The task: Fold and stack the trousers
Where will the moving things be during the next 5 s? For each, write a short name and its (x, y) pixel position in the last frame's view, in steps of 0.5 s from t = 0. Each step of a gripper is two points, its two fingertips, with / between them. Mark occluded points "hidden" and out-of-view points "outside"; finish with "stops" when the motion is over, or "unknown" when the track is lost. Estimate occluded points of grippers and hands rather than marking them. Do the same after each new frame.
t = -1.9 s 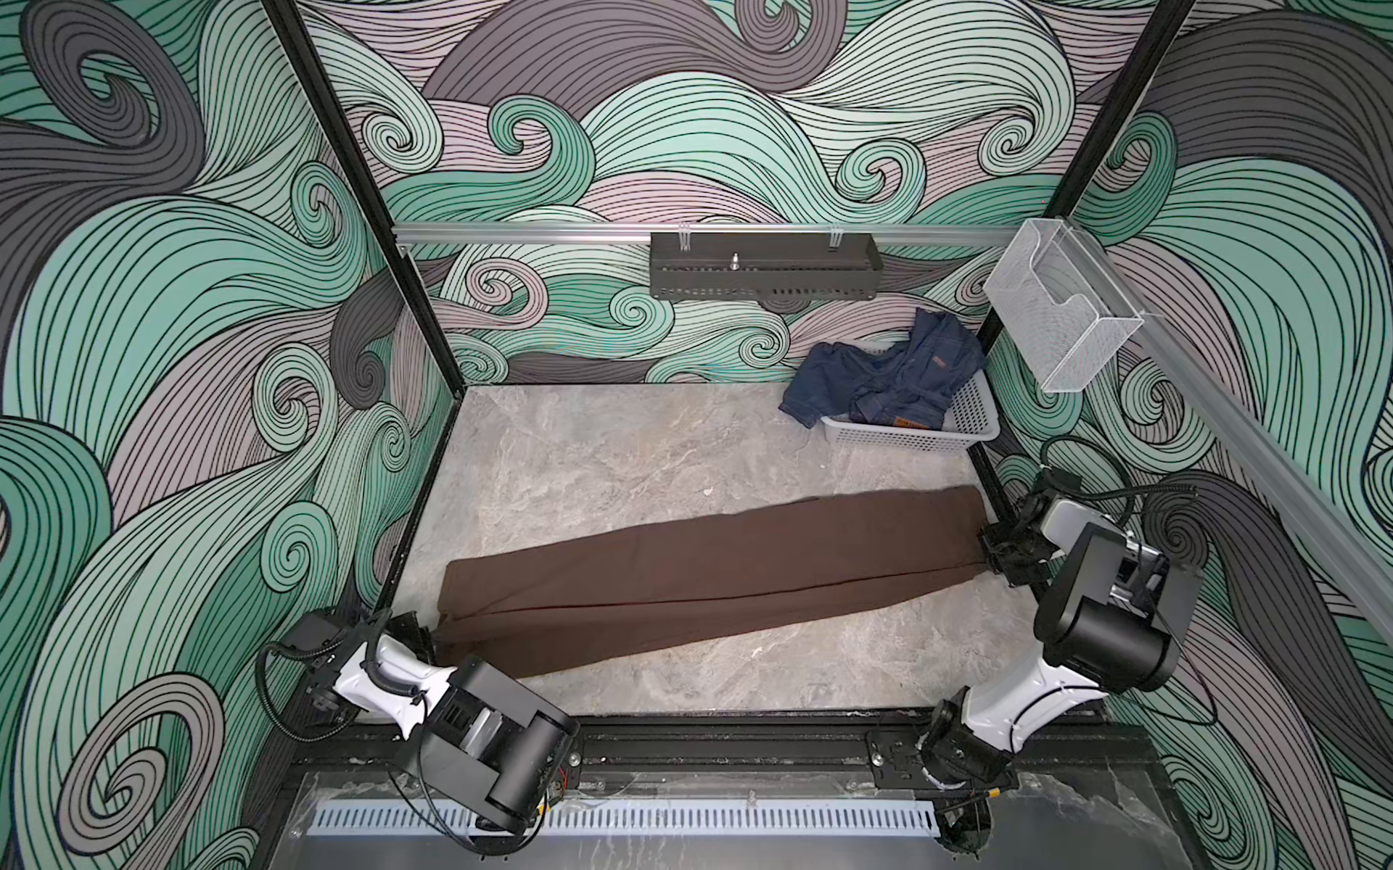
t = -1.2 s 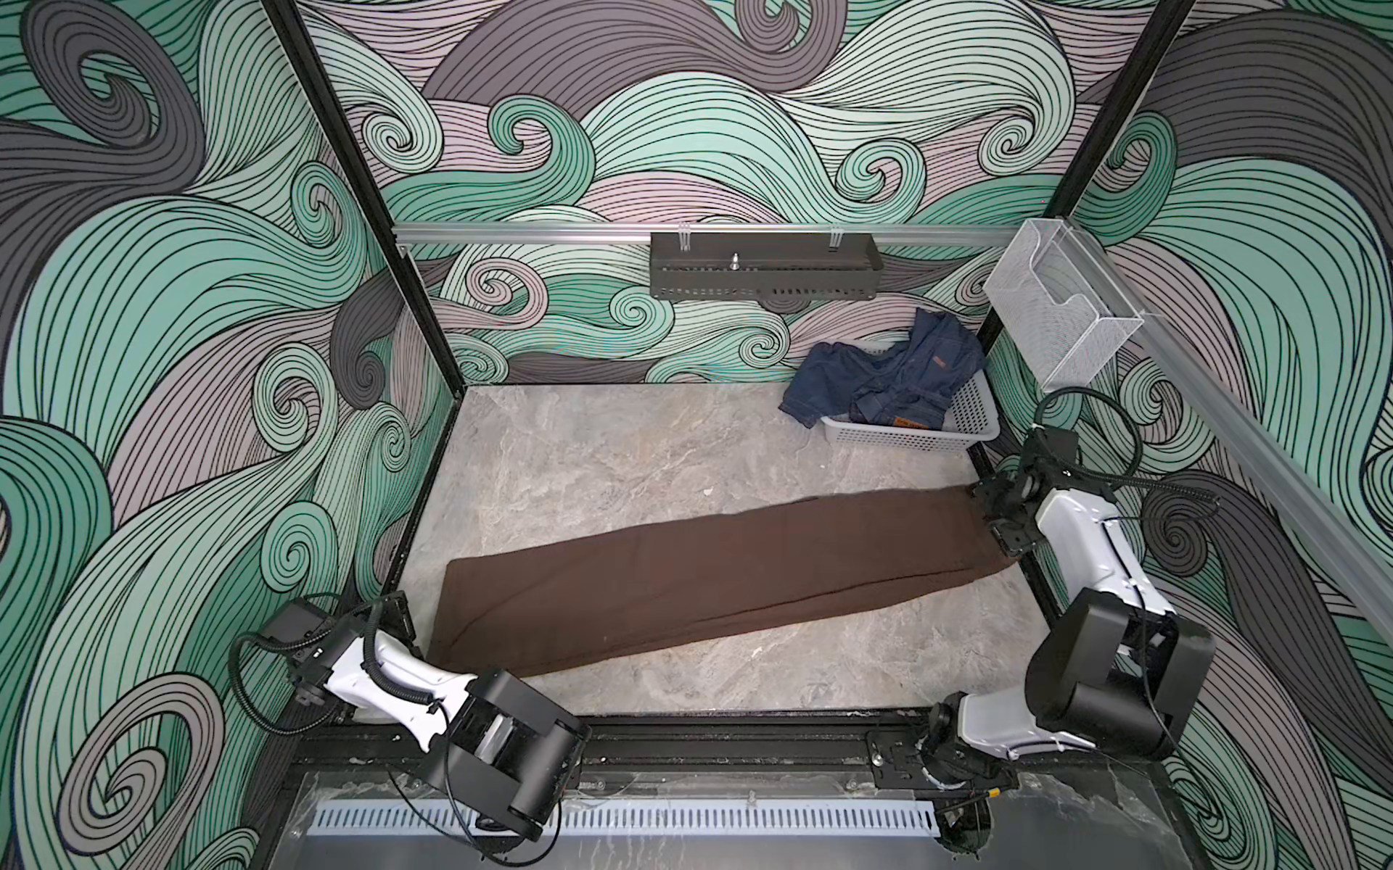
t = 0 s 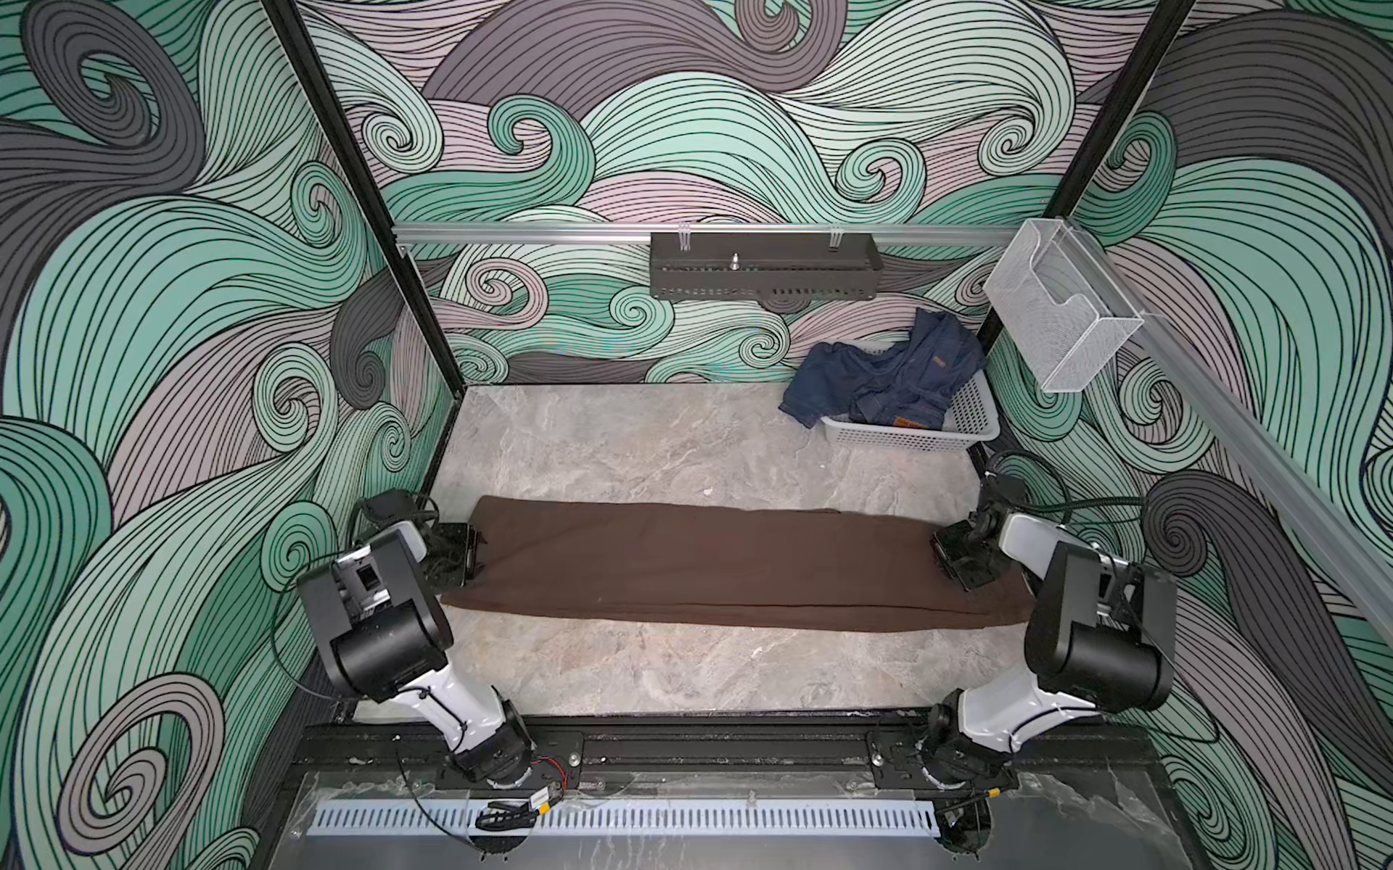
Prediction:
brown trousers: (731, 565) (736, 565) (736, 565) (736, 565) (736, 565) (735, 562) (731, 559) (729, 556) (727, 555) (729, 555) (731, 524)
left gripper: (479, 533)/(474, 576) (455, 444)/(438, 485) (492, 474)/(468, 511) (499, 483)/(476, 509) (501, 489)/(483, 505) (493, 477)/(483, 493) (490, 461)/(479, 480) (490, 452)/(469, 475) (495, 455)/(468, 483) (522, 511)/(501, 535) (533, 491)/(514, 515)
right gripper: (936, 546)/(958, 581) (929, 526)/(960, 570) (897, 535)/(931, 576) (891, 539)/(925, 579) (886, 542)/(921, 581) (889, 544)/(923, 583) (906, 553)/(935, 591) (920, 544)/(951, 586) (929, 541)/(961, 585) (916, 557)/(947, 594) (916, 518)/(943, 550)

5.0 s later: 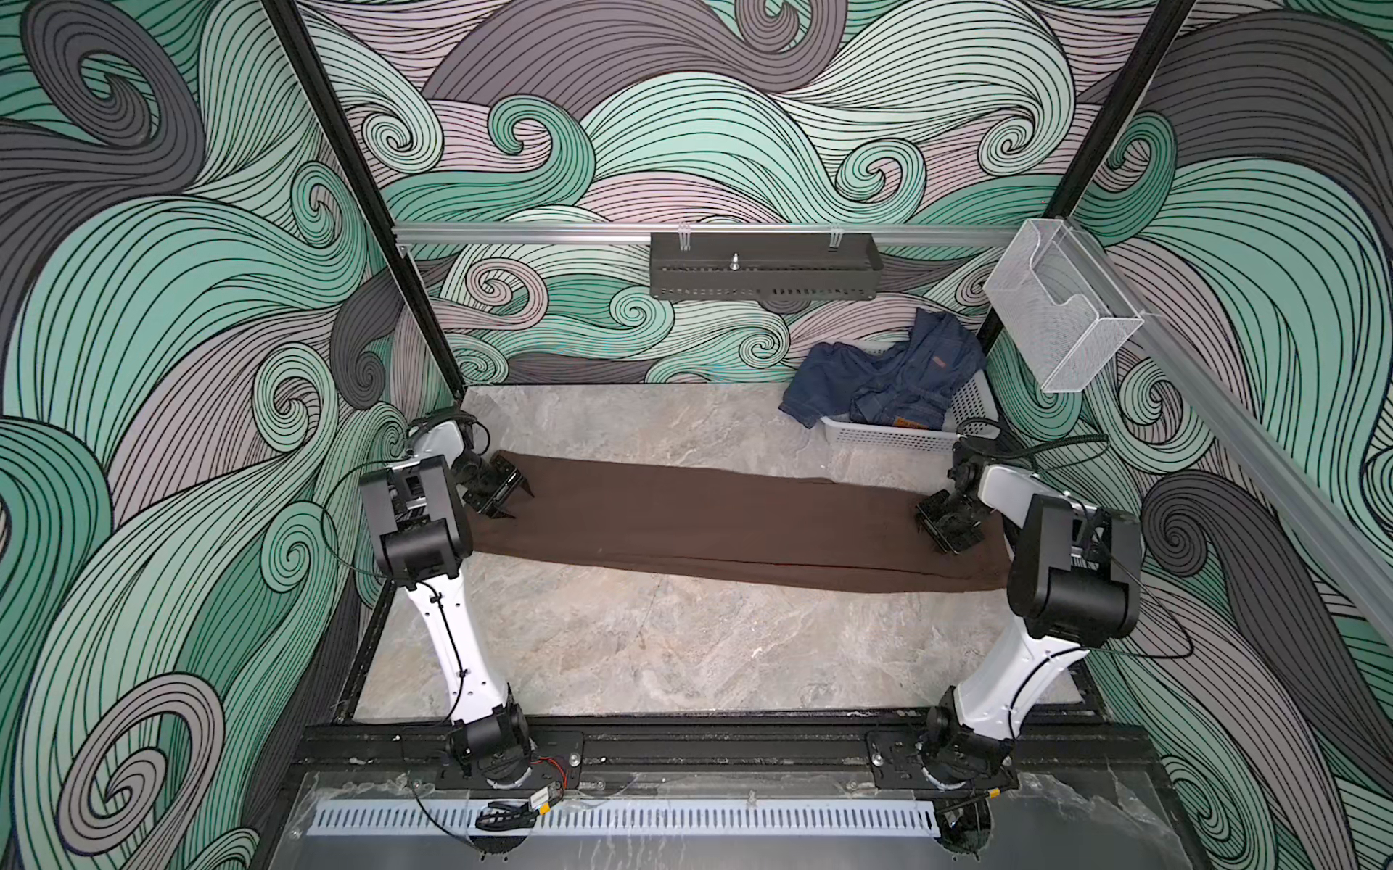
left gripper: (533, 492)/(514, 515) (521, 455)/(501, 485) (509, 452)/(490, 480) (498, 458)/(480, 482) (494, 468)/(474, 489) (500, 488)/(472, 508) (499, 492)/(475, 511) (501, 494)/(485, 508) (502, 498)/(492, 509) (489, 500)/(480, 514) (471, 496)/(460, 511)
right gripper: (916, 518)/(943, 550) (922, 483)/(953, 519) (896, 492)/(929, 526) (862, 512)/(895, 541) (843, 524)/(875, 550) (846, 524)/(877, 550) (845, 524)/(877, 550) (846, 521)/(879, 549) (843, 511)/(879, 540) (840, 495)/(882, 526) (843, 494)/(885, 525)

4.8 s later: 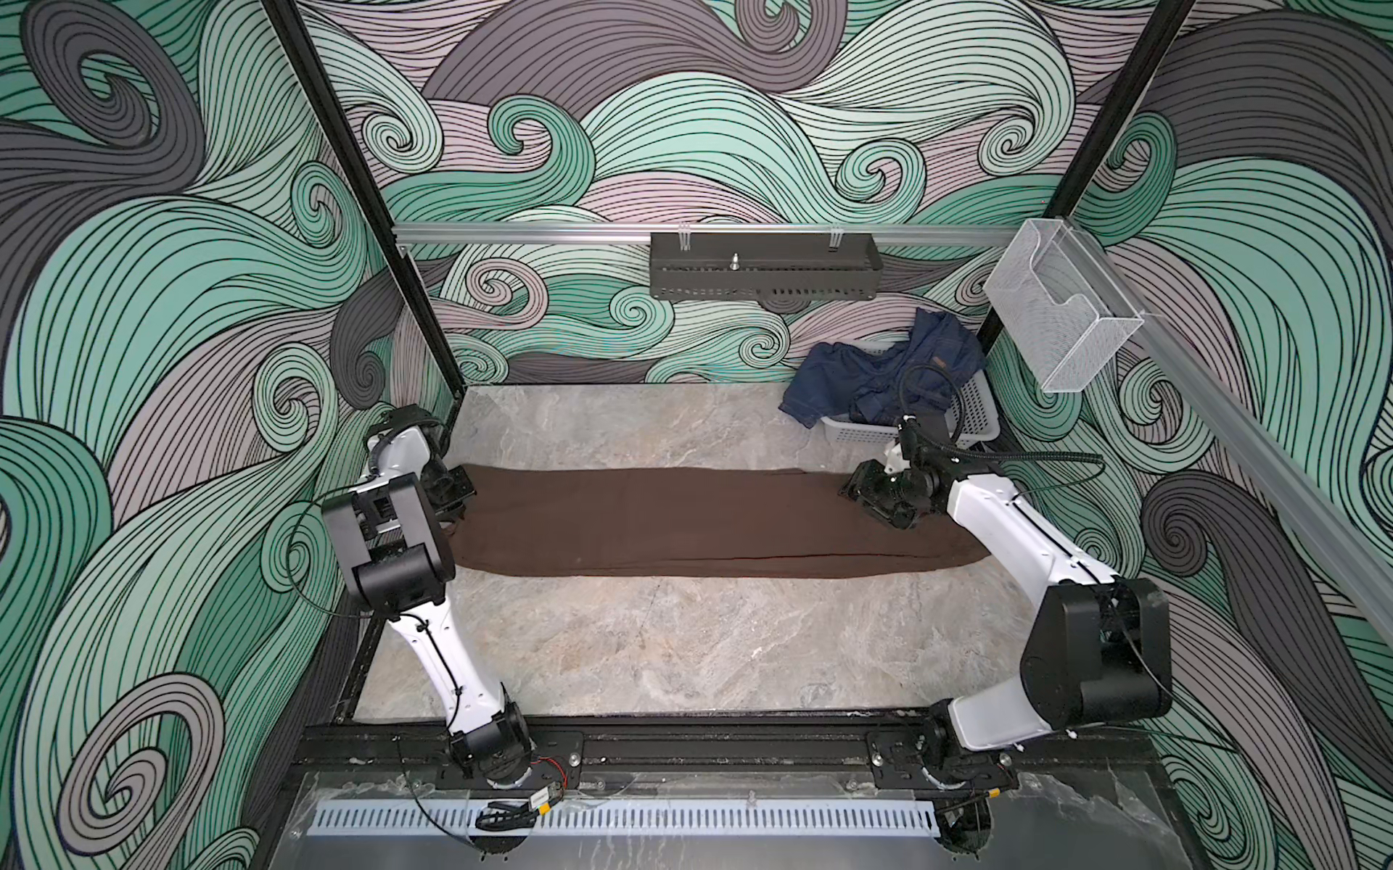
brown trousers: (714, 522) (704, 521) (694, 520) (701, 519) (728, 518) (745, 519) (752, 520) stops
left gripper: (472, 500)/(461, 515) (468, 489)/(458, 504) (464, 478)/(455, 492) (495, 467)/(484, 481) (585, 470)/(571, 484) (652, 480)/(637, 492) (683, 488)/(667, 498) (693, 496)/(677, 507) (701, 502)/(684, 513) (710, 507)/(690, 518) (729, 476)/(694, 492)
right gripper: (842, 489)/(886, 522) (844, 500)/(884, 530) (846, 511)/(882, 539) stops

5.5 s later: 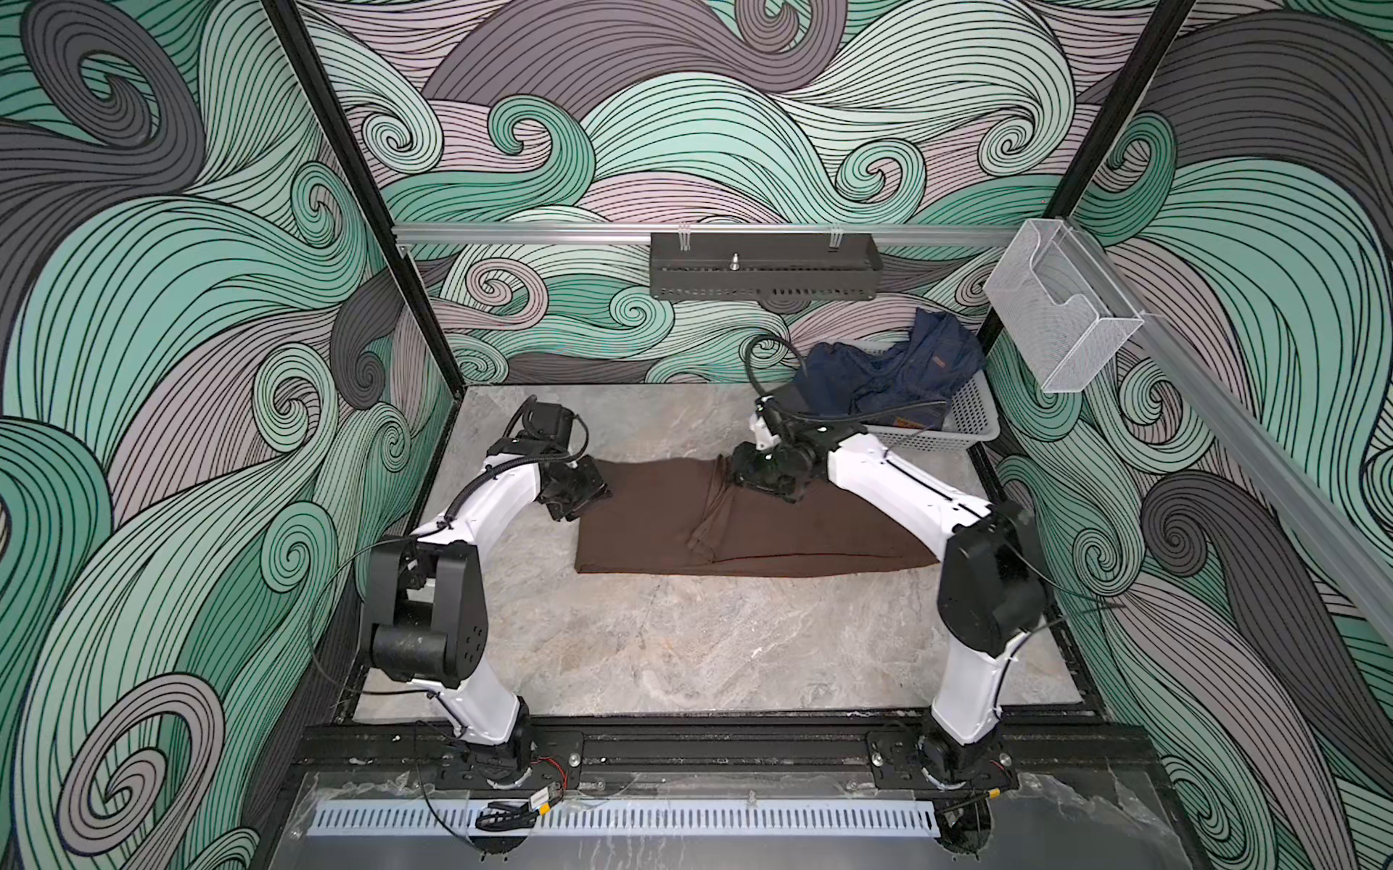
brown trousers: (757, 520) (757, 520) (757, 520) (757, 520) (757, 520) (757, 520) (745, 520) (697, 521) (649, 522) (669, 523) (691, 522)
left gripper: (609, 492)/(579, 515) (607, 509)/(578, 529) (603, 515)/(576, 535) (592, 499)/(563, 523) (582, 493)/(551, 515) (592, 509)/(564, 526) (590, 517)/(568, 530) (550, 506)/(534, 520) (509, 496)/(501, 509) (547, 485)/(535, 497) (633, 476)/(619, 485)
right gripper: (729, 465)/(749, 487) (709, 490)/(734, 505) (714, 502)/(744, 513) (743, 500)/(777, 510) (772, 504)/(811, 516) (814, 510)/(855, 528) (821, 516)/(862, 534) (824, 518)/(862, 539) (827, 520)/(862, 544) (813, 524)/(841, 543) (800, 523)/(824, 539)

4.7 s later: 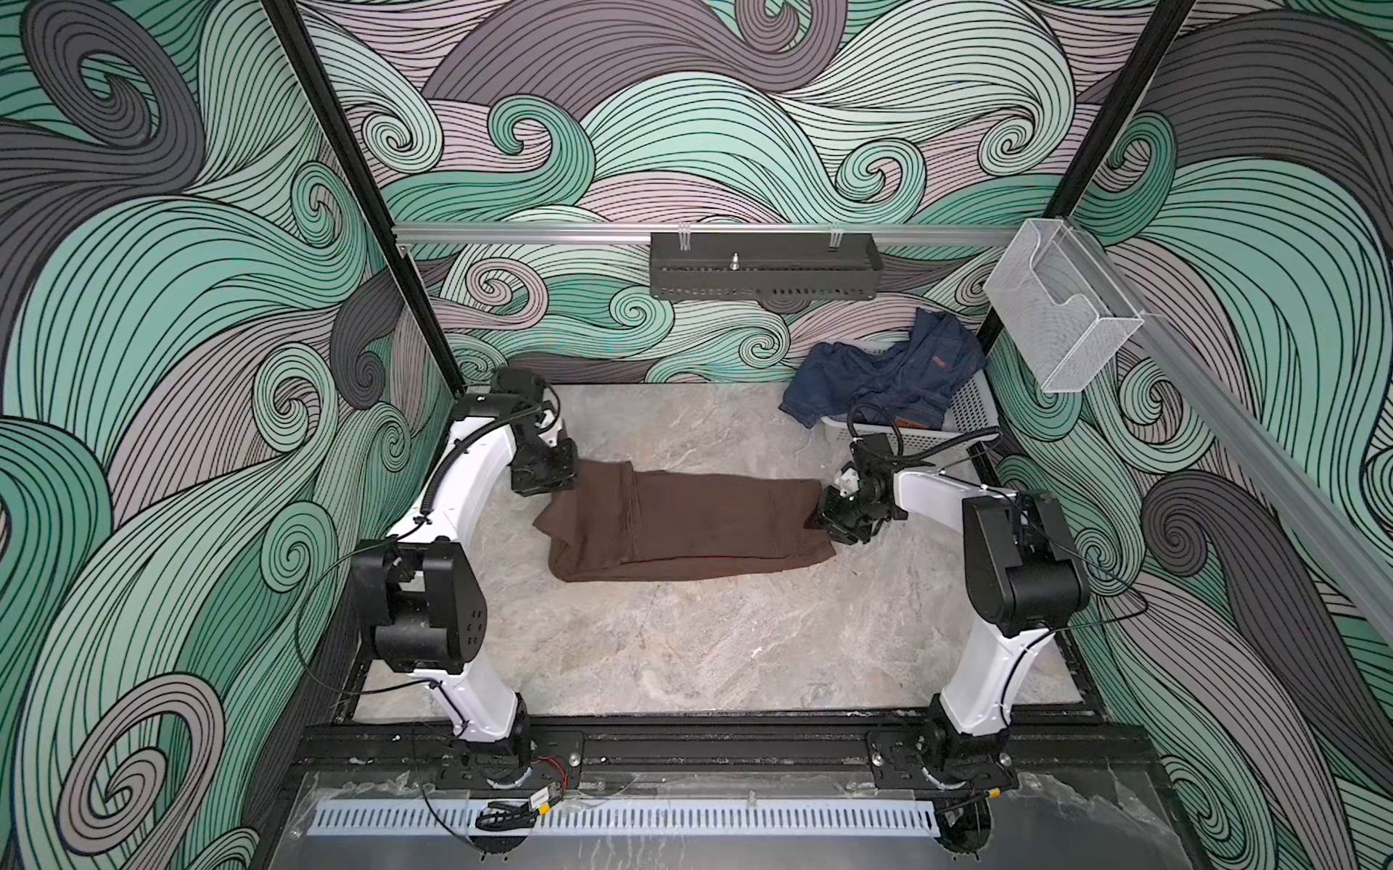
brown trousers: (683, 524) (696, 520) stops
left gripper: (570, 478)/(557, 489) (675, 474)/(659, 483) (735, 494)/(719, 499) (760, 496)/(745, 502) (771, 503)/(754, 509) (781, 480)/(748, 489) (750, 470)/(709, 481) (683, 536)/(644, 548) (674, 540)/(635, 554) (676, 476)/(641, 488) (655, 486)/(626, 501)
right gripper: (808, 522)/(834, 539) (794, 524)/(818, 539) (789, 524)/(815, 539) (786, 524)/(812, 539) (786, 524)/(812, 539) (803, 503)/(834, 521) (800, 482)/(834, 500) (774, 521)/(806, 534) (793, 512)/(824, 526) (777, 470)/(810, 487) (770, 501)/(802, 514)

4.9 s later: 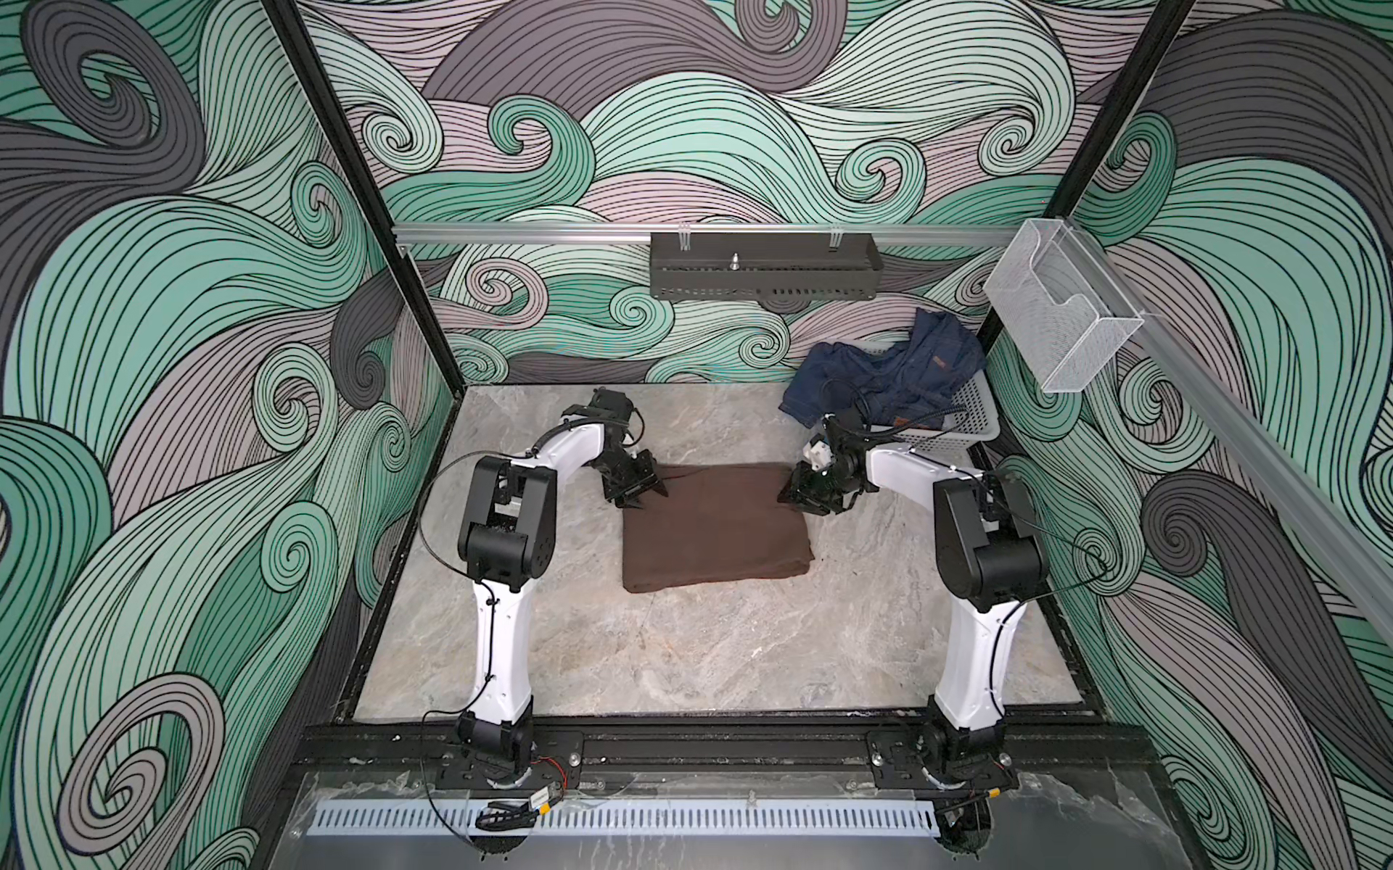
brown trousers: (716, 524) (664, 531) (658, 535) (652, 539) (651, 539) (642, 525) (615, 493) (588, 473) (560, 456) (544, 446) (544, 446)
left gripper: (664, 492)/(635, 507) (618, 463)/(588, 478) (643, 506)/(595, 516) (668, 548)/(602, 554) (674, 557)/(604, 561) (665, 544)/(596, 548) (637, 511)/(573, 519) (607, 489)/(551, 494) (576, 469)/(529, 471) (554, 448)/(516, 450) (549, 430)/(516, 436)
right gripper: (779, 498)/(812, 511) (734, 511)/(764, 526) (755, 516)/(777, 534) (777, 521)/(790, 542) (785, 518)/(797, 541) (792, 510)/(805, 534) (798, 507)/(811, 529) (796, 502)/(809, 524) (792, 497)/(805, 519) stops

